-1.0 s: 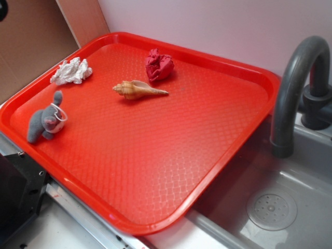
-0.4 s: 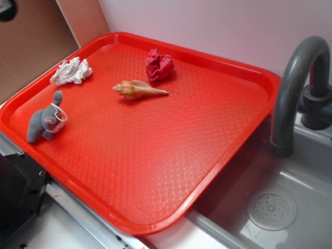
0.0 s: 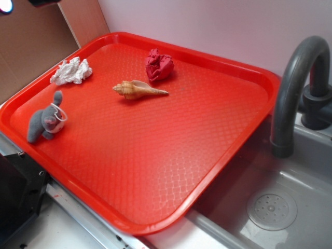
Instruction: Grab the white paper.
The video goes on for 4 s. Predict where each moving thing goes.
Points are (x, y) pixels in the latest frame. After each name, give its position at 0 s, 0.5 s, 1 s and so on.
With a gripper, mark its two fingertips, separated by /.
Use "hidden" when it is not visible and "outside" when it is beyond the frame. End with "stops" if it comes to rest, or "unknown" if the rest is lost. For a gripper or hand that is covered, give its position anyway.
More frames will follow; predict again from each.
crumpled white paper: (72, 72) (72, 72) (72, 72) (71, 72) (70, 72) (68, 72) (67, 63) (67, 34) (62, 2)
robot's right gripper: (12, 9)/(51, 0) (39, 23)/(77, 20) (50, 38)/(84, 36) (59, 60)/(90, 60) (67, 71)/(97, 69) (72, 72)/(89, 71) (72, 68)/(83, 67) (83, 30)/(93, 31) outside

